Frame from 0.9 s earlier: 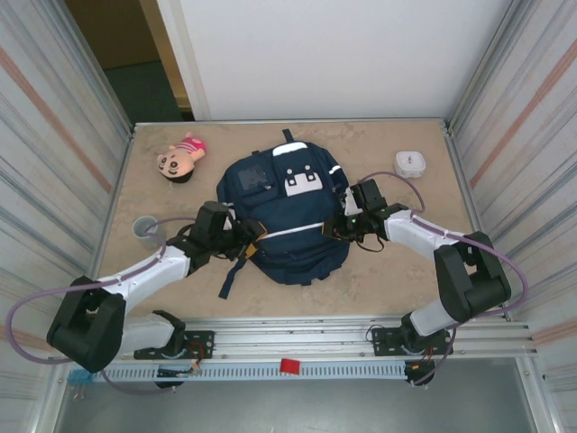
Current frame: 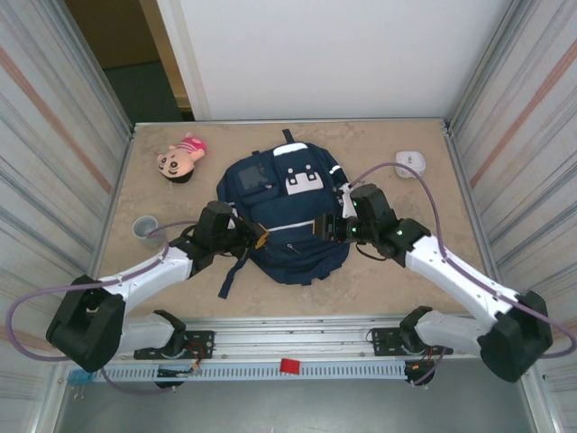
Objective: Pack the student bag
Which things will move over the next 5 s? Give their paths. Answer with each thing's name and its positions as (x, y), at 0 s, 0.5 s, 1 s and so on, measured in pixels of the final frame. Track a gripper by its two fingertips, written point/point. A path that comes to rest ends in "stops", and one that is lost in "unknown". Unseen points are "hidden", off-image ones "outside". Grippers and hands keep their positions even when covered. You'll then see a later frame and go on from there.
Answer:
navy blue backpack: (287, 211) (287, 211) (286, 211) (284, 213) (279, 218) stops
robot's left gripper: (268, 234)/(268, 233) (269, 232)/(269, 231) (269, 230)/(269, 230) (257, 228)/(257, 227) (231, 226)/(241, 213) (239, 201)/(254, 218) (282, 233)/(283, 254) (284, 236)/(284, 238) (276, 232)/(277, 247) (299, 222)/(302, 238) (295, 236)/(295, 238)
robot's right gripper: (316, 226)/(328, 226) (297, 250)/(310, 247) (295, 245)/(298, 244) (321, 239)/(322, 239) (302, 249)/(303, 249) (302, 246)/(303, 246) (301, 244)/(302, 244) (307, 242)/(307, 242) (318, 236)/(319, 236) stops

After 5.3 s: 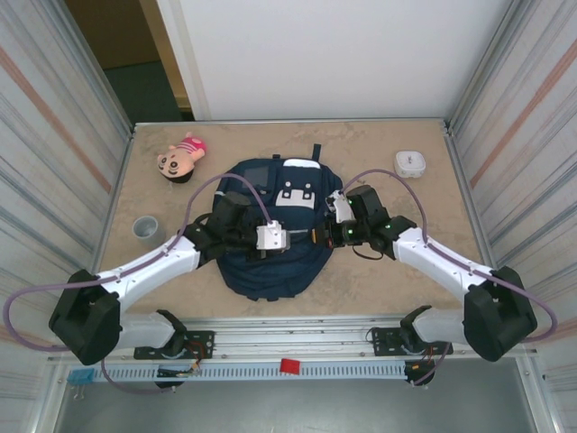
navy blue backpack: (277, 226) (276, 223) (276, 221) (276, 219) (277, 218) (278, 218) (302, 216) stops
robot's left gripper: (287, 243)/(287, 244) (285, 238)/(285, 248) (258, 187)/(273, 201) (239, 238)/(256, 241) (221, 211)/(246, 209) (227, 220)/(246, 215) (258, 211)/(279, 210) (187, 192)/(222, 194) (172, 215)/(204, 216) (168, 202)/(199, 201) (168, 203)/(199, 201)
robot's right gripper: (315, 236)/(316, 236) (315, 229)/(320, 230) (318, 189)/(325, 190) (308, 241)/(314, 242) (317, 197)/(336, 202) (322, 208)/(339, 215) (349, 206)/(364, 214) (383, 172)/(413, 180) (385, 212)/(414, 217) (383, 202)/(411, 204) (383, 201)/(412, 203)

